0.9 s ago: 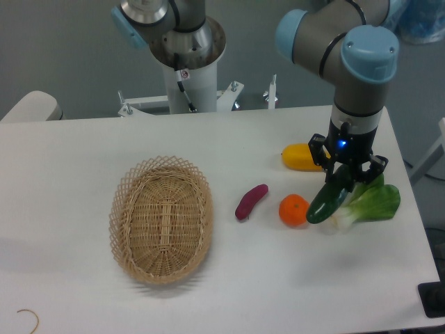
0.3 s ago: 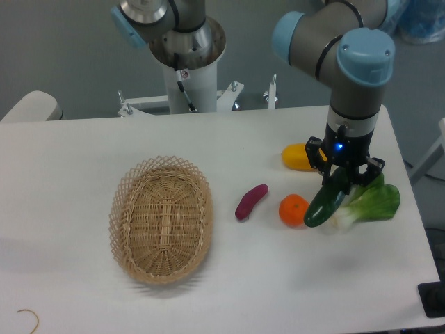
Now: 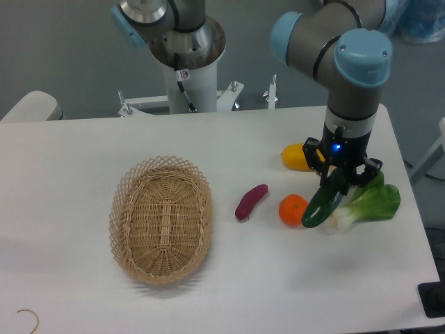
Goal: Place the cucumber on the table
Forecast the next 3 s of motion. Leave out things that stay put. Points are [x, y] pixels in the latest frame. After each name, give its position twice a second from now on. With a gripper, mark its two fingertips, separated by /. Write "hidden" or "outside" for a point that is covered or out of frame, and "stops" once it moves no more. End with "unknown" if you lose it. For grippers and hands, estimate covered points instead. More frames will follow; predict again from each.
dark green cucumber: [329, 196] [296, 224] [255, 264] [248, 277] [245, 284] stops
gripper: [344, 190]/[328, 184] [307, 216]/[291, 210] [266, 252]/[250, 249] [257, 275]/[242, 271] [258, 277]/[244, 273] [274, 280]/[237, 269] [308, 272]/[265, 262]

